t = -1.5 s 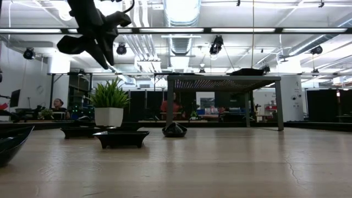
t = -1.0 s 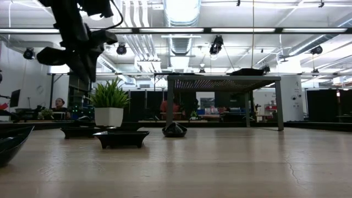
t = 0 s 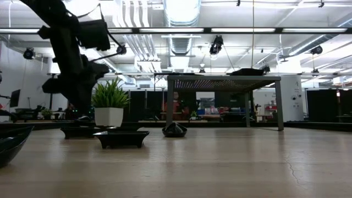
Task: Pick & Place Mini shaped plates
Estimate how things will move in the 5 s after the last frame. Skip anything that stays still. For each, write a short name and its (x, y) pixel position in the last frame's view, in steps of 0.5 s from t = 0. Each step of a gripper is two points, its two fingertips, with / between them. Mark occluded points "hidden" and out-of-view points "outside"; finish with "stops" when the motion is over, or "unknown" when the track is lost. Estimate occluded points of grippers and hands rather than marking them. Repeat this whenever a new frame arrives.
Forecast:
small black shaped plate: (97, 131) (97, 131) (97, 131) (102, 125) (107, 117) (117, 88) (136, 50) (150, 29) (159, 16) (162, 9) (167, 12)
robot's left gripper: (87, 112)/(91, 110) (92, 121)/(96, 120) (93, 126)/(96, 126) (95, 129)/(96, 128) (101, 115)/(101, 115) (112, 85)/(112, 85) (136, 47)/(136, 47) (142, 25)/(142, 25) (155, 16)/(155, 16) (155, 1)/(155, 1) (160, 10)/(160, 10)
robot's right gripper: outside outside outside outside outside outside outside outside outside/(187, 7) outside/(184, 2) outside/(184, 1)

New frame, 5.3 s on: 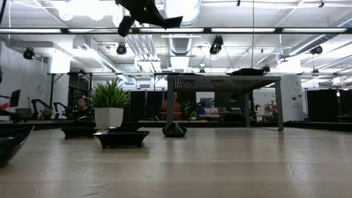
small black shaped plate: (173, 23) (182, 52) (187, 58) (188, 65) (189, 64) (191, 63) (192, 64) (191, 69) (191, 71) stops
robot's left gripper: (166, 26)/(166, 26) (176, 53)/(176, 53) (183, 60)/(183, 60) (180, 66)/(180, 66) (180, 65)/(180, 65) (182, 64)/(182, 64) (181, 67)/(181, 67) (180, 68)/(181, 67) (181, 67)/(184, 63) (180, 69)/(183, 65) (171, 57)/(175, 53)

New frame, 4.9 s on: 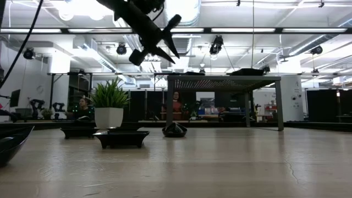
black footed mini plate: (80, 133) (80, 133) (80, 133) (80, 133) (80, 133) (80, 133) (80, 133) (80, 133) (81, 132) (84, 131) (127, 81)
robot's left gripper: (175, 60)/(178, 56) (139, 55)/(142, 52) (113, 56)/(117, 53) (85, 77)/(87, 74) (88, 103)/(89, 100) (84, 121)/(85, 119) (84, 123)/(85, 121) (78, 129)/(79, 127) (82, 127)/(83, 126) (84, 118)/(84, 118) (120, 70)/(120, 70)
robot's right gripper: outside outside outside/(233, 8) outside/(217, 1) outside outside stops

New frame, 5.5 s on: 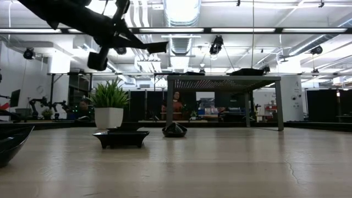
black footed mini plate: (155, 48) (173, 52) (188, 57) (193, 65) (192, 69) (192, 71) stops
robot's left gripper: (146, 44)/(146, 44) (164, 44)/(164, 44) (182, 52)/(182, 52) (182, 61)/(182, 61) (180, 65)/(180, 65) (180, 66)/(180, 66) (181, 67)/(181, 66) (182, 66)/(184, 62) (183, 55)/(186, 50) (158, 65)/(163, 60) (125, 91)/(132, 87)

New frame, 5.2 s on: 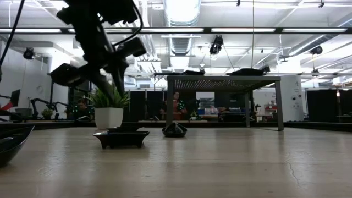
black square mini plate: (124, 131) (124, 131) (124, 131) (126, 131) (129, 131) (156, 95) (182, 58) (185, 52) (188, 58) (190, 64) (191, 70)
robot's left gripper: (117, 102)/(125, 98) (113, 120)/(120, 116) (111, 125)/(119, 121) (114, 128)/(121, 124) (120, 125)/(120, 125) (156, 83)/(156, 83) (175, 51)/(175, 51) (171, 51)/(171, 51) (178, 55)/(178, 55) (181, 62)/(181, 62) (180, 67)/(180, 67)

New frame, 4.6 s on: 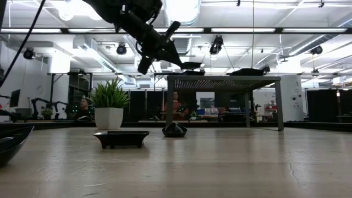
robot's left gripper: (180, 64)/(180, 64) (180, 69)/(180, 69) (181, 68)/(181, 68) (181, 69)/(181, 69) (181, 68)/(184, 63) (185, 64)/(188, 58) (179, 59)/(182, 54) (177, 64)/(180, 59) (178, 67)/(181, 62) stops

